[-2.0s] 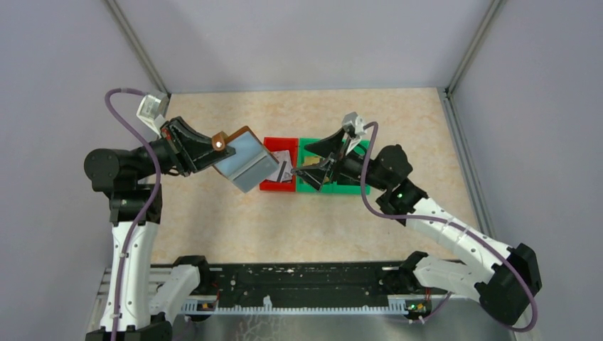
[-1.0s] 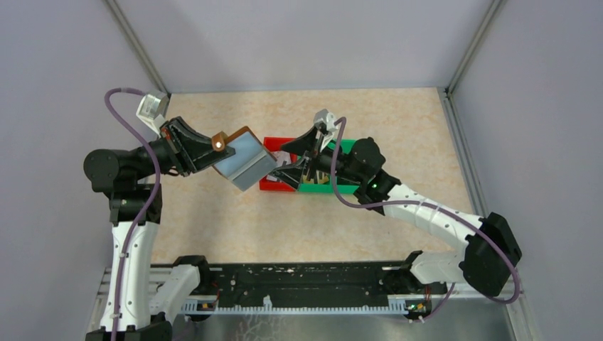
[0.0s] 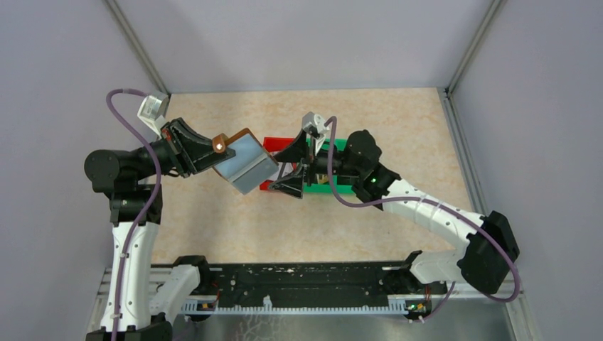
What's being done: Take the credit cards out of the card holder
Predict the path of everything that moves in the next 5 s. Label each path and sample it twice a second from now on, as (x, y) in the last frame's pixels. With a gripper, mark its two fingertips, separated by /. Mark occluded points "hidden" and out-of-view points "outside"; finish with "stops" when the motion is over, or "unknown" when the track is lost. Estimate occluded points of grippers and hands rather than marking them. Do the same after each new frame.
brown card holder: (245, 161) (244, 159) (242, 158) (243, 162) (247, 165) (248, 164) (248, 164) (248, 166) (248, 170) (249, 173) (247, 165)
black credit card: (255, 175) (253, 172) (250, 170) (253, 178) (255, 182) (257, 182) (258, 183) (259, 186) (258, 190) (258, 192) (256, 181)
robot's left gripper: (234, 149)/(234, 149) (234, 148)/(234, 148) (234, 148)/(234, 148) (235, 150)/(235, 150) (237, 149)/(237, 159) (235, 158)/(239, 174) (238, 164)/(238, 164) (239, 168)/(239, 168) (239, 171)/(239, 171) (240, 174)/(240, 174) (242, 166)/(238, 180)
robot's right gripper: (267, 185)/(270, 160) (261, 175)/(266, 151) (253, 165)/(259, 141) (243, 171)/(243, 147) (239, 163)/(239, 161) (239, 159)/(239, 157) (246, 167)/(244, 154) (265, 171)/(261, 159) (261, 164)/(258, 155) (250, 171)/(246, 164) (241, 162)/(241, 161)

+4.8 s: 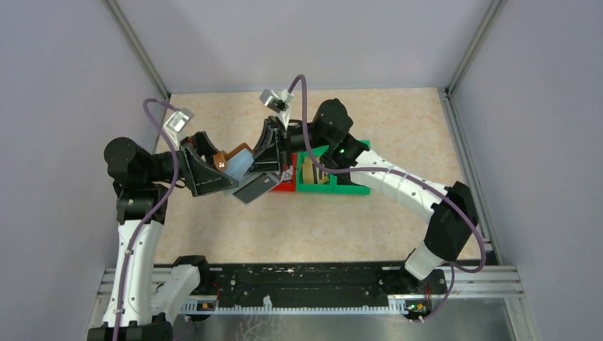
brown card holder: (247, 172) (248, 151) (249, 141) (252, 147) (253, 153) (253, 156) (245, 144) (245, 148) (244, 153) (243, 149) (245, 158)
black credit card: (256, 187) (254, 169) (245, 161) (247, 166) (248, 171) (248, 174) (236, 157) (233, 157) (231, 161) (231, 157) (234, 164)
robot's left gripper: (243, 168)/(238, 181) (241, 163)/(240, 179) (242, 169)/(241, 177) (242, 171)/(242, 173) (243, 179)/(243, 182) (243, 180)/(243, 184) (243, 164)/(242, 175) (240, 161)/(238, 168) (239, 161)/(239, 164) (238, 154)/(239, 157) (243, 168)/(244, 170)
robot's right gripper: (241, 171)/(240, 170) (249, 141)/(249, 140) (251, 132)/(251, 132) (255, 136)/(255, 134) (248, 144)/(248, 141) (252, 155)/(251, 154) (253, 140)/(253, 139) (256, 143)/(256, 143) (253, 153)/(252, 149) (289, 139)/(298, 127) (261, 147)/(277, 120)

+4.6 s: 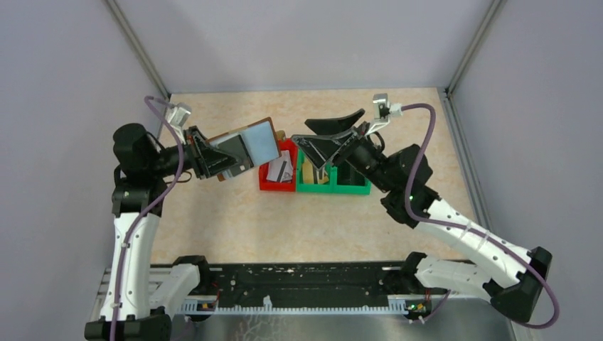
brown card holder: (243, 150) (245, 161) (248, 172) (250, 180) (253, 172) (254, 169) (255, 167) (255, 163) stops
black credit card: (232, 157) (234, 166) (236, 175) (239, 181) (242, 174) (245, 171) (247, 169) stops
robot's left gripper: (240, 155)/(241, 158) (243, 174)/(243, 177) (247, 188)/(247, 192) (248, 177)/(247, 195) (248, 177)/(247, 184) (248, 176)/(245, 185) (249, 170)/(248, 173) stops
robot's right gripper: (291, 135)/(304, 121) (261, 163)/(272, 133) (261, 184)/(261, 170) (256, 183)/(256, 182) (260, 174)/(260, 174) (260, 174)/(260, 174) (262, 180)/(263, 162) (275, 163)/(279, 140) (264, 172)/(265, 166) (257, 173)/(257, 170) (254, 172)/(254, 171)

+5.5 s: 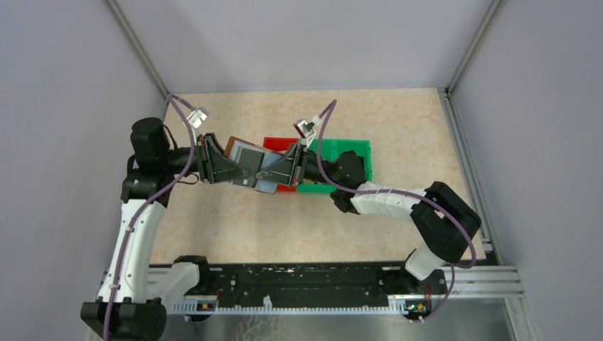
black credit card: (248, 168) (252, 169) (254, 170) (266, 168) (307, 161) (337, 166) (349, 171) stops
robot's right gripper: (255, 174)/(255, 174) (259, 174)/(259, 174) (261, 177)/(259, 174) (256, 174)/(256, 174) (297, 173)/(297, 173) (341, 168)/(342, 168) (348, 179)/(348, 179) (350, 166)/(350, 166) (348, 158)/(356, 160) (298, 137)/(312, 125) (265, 179)/(268, 168)

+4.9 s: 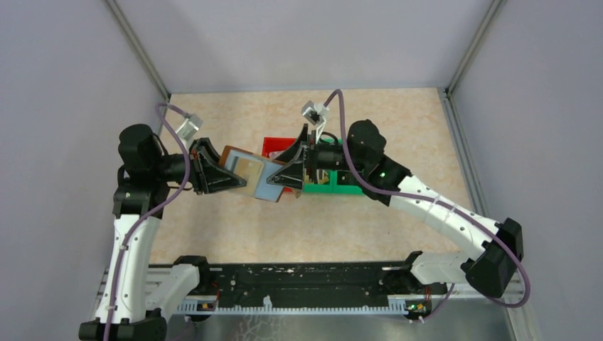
robot's right gripper: (267, 179)/(271, 163) (265, 172)/(265, 171) (271, 170)/(271, 170) (271, 172)/(271, 172) (271, 174)/(271, 173) (271, 175)/(271, 174) (271, 175)/(271, 175) (271, 174)/(271, 174) (270, 173)/(270, 173) (269, 172)/(269, 171) (264, 176)/(265, 176)

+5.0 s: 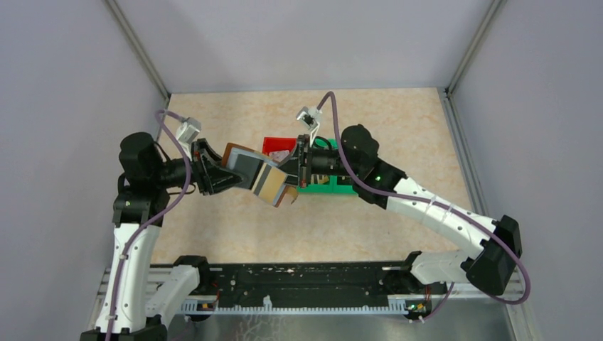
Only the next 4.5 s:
robot's right gripper: (264, 177)/(264, 176) (267, 179)/(268, 175) (285, 165)/(292, 148) (258, 168)/(261, 150) (249, 164)/(249, 163) (247, 165)/(247, 165) (253, 161)/(256, 153) (271, 155)/(275, 147) (256, 180)/(260, 175) (252, 177)/(254, 172)

